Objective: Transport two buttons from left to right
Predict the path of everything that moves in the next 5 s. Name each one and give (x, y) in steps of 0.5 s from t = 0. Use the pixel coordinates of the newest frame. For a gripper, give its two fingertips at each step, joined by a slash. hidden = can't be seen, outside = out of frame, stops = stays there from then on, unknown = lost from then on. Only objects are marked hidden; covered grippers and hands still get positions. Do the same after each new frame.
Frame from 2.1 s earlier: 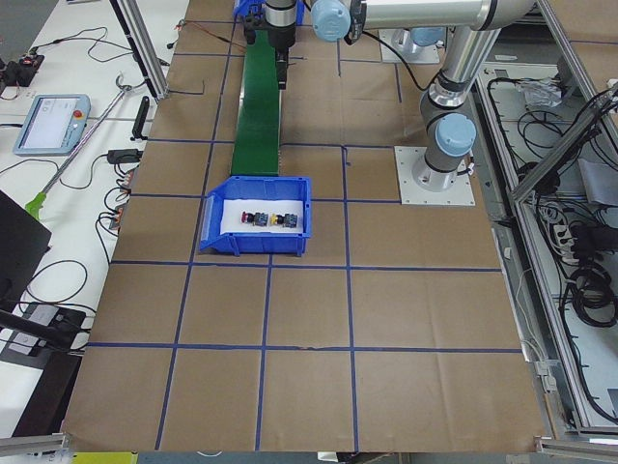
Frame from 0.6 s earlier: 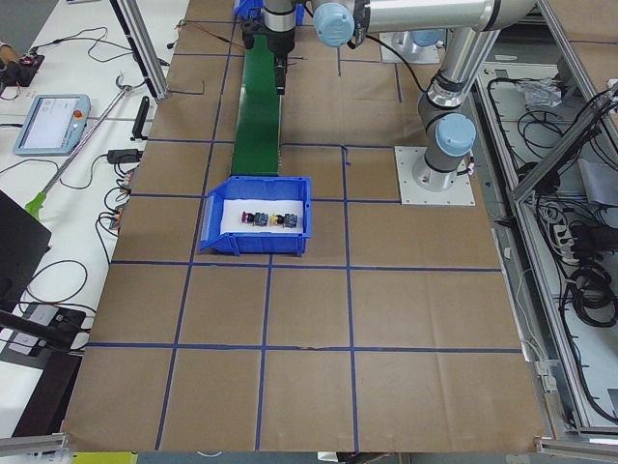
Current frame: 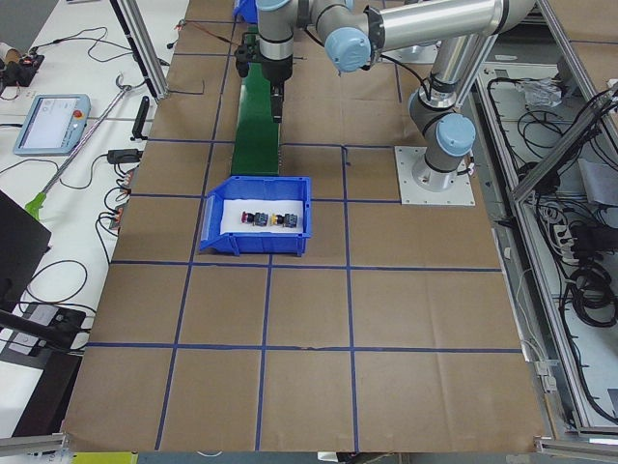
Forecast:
yellow push button: (283, 220) (283, 220) (283, 220) (283, 220) (283, 220) (283, 220) (283, 220) (283, 220) (271, 204) (257, 181) (240, 142)
robot's left gripper: (279, 135)/(280, 112) (297, 184)/(296, 157) (296, 203)/(297, 176) (289, 217)/(293, 192) (284, 226)/(289, 202) (284, 231)/(289, 207) (285, 232)/(289, 211) (283, 228)/(284, 218) (272, 218)/(273, 206) (258, 192)/(259, 179) (238, 150)/(239, 139)

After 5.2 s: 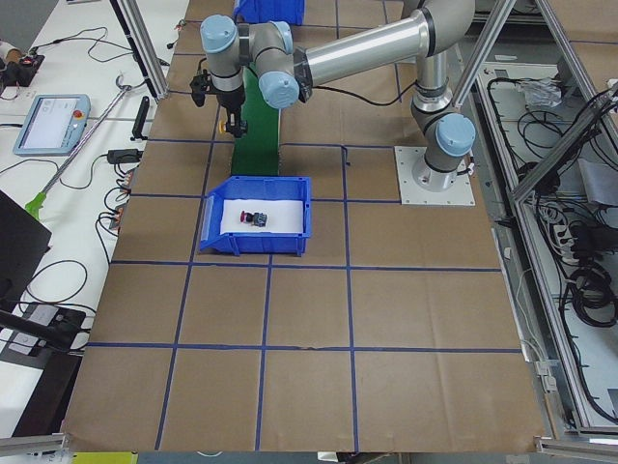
yellow push button: (234, 127) (241, 127) (248, 137) (252, 140) (253, 136) (254, 131) (254, 126) (255, 121) (256, 117) (256, 112) (257, 108)
robot's left gripper: (238, 138)/(239, 128) (249, 138)/(249, 128) (255, 148)/(255, 139) (257, 151)/(256, 137) (247, 140)/(246, 120) (243, 120)/(243, 98) (239, 154)/(241, 130) (243, 199)/(247, 173) (236, 220)/(240, 194) (238, 229)/(242, 204) (240, 232)/(244, 208)

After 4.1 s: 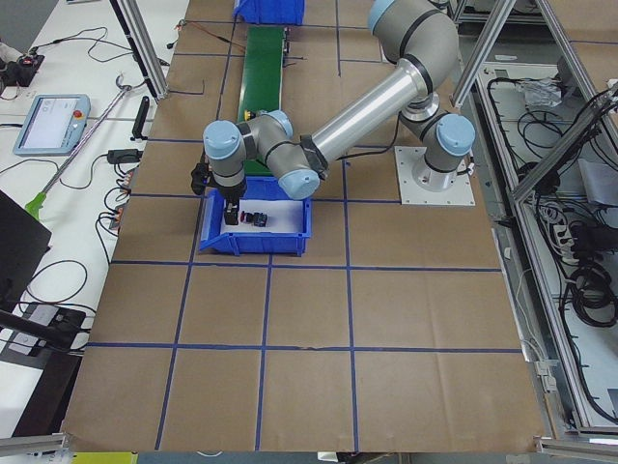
yellow push button: (256, 116) (256, 112) (257, 107) (257, 103) (257, 99) (257, 95) (257, 93) hidden hidden hidden hidden
red push button: (254, 218) (254, 218) (254, 218) (254, 217) (253, 212) (252, 207) (251, 195) (249, 172) (248, 149) (252, 147) (255, 148)
robot's left gripper: (235, 222)/(240, 197) (239, 229)/(243, 205) (240, 233)/(244, 209) (241, 231)/(244, 209) (245, 225)/(246, 215) (242, 221)/(244, 210) (240, 206)/(242, 195) (238, 193)/(240, 182) (238, 155)/(239, 145) (243, 138)/(244, 129) (249, 148)/(250, 139)

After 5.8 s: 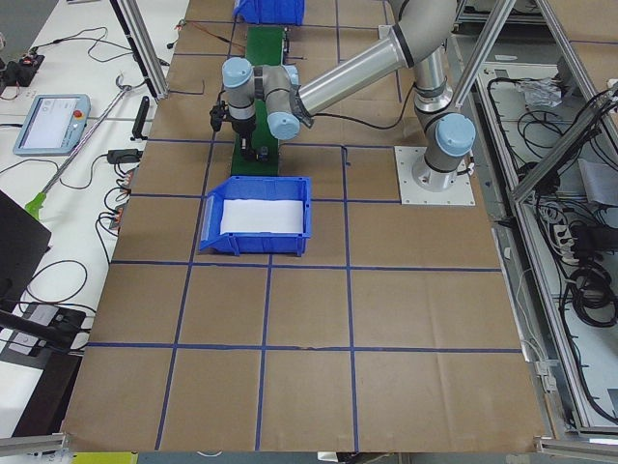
yellow push button: hidden hidden hidden (260, 60) (260, 57) (261, 53) (261, 50) (261, 47) hidden hidden hidden
red push button: (256, 154) (256, 149) (257, 143) (257, 138) (257, 134) (258, 130) (258, 126) (258, 122) (258, 118) (258, 114) (259, 110)
robot's left gripper: (247, 159)/(248, 150) (237, 154)/(239, 134) (240, 126)/(243, 106) (260, 92)/(263, 72) (281, 88)/(282, 68) stops
robot's right gripper: outside outside outside (264, 4)/outside (264, 21)/(267, 11) (261, 35)/(264, 26) (261, 40)/(263, 30) (261, 47)/(263, 36) (263, 50)/(265, 42) (261, 30)/(262, 23) outside

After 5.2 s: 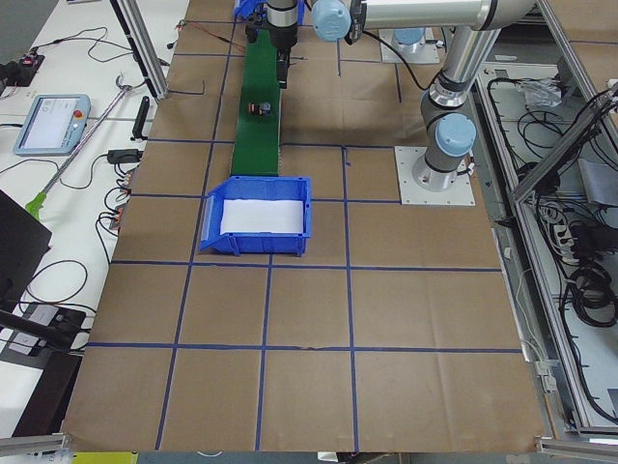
red push button: (259, 108) (260, 105) (260, 102) (260, 99) (261, 95) (261, 91) (261, 88) (261, 85) (261, 82) (262, 78) (262, 75)
robot's right gripper: outside outside outside outside (285, 4)/outside (282, 2)/outside outside outside outside outside outside

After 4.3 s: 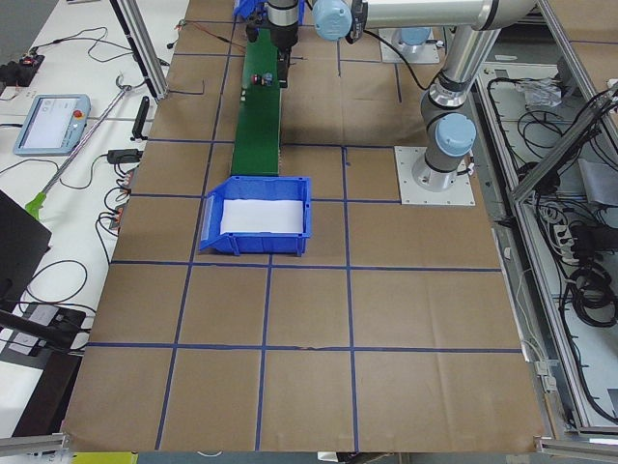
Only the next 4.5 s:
red push button: (262, 79) (262, 76) (262, 72) (263, 69) (263, 65) (263, 62) (264, 58) (264, 54) (264, 51) (264, 48)
robot's right gripper: outside outside outside (271, 11)/outside (265, 22)/(269, 9) (261, 32)/(265, 20) (259, 37)/(263, 26) (260, 40)/(264, 29) (261, 41)/(265, 30) (262, 47)/(266, 36)

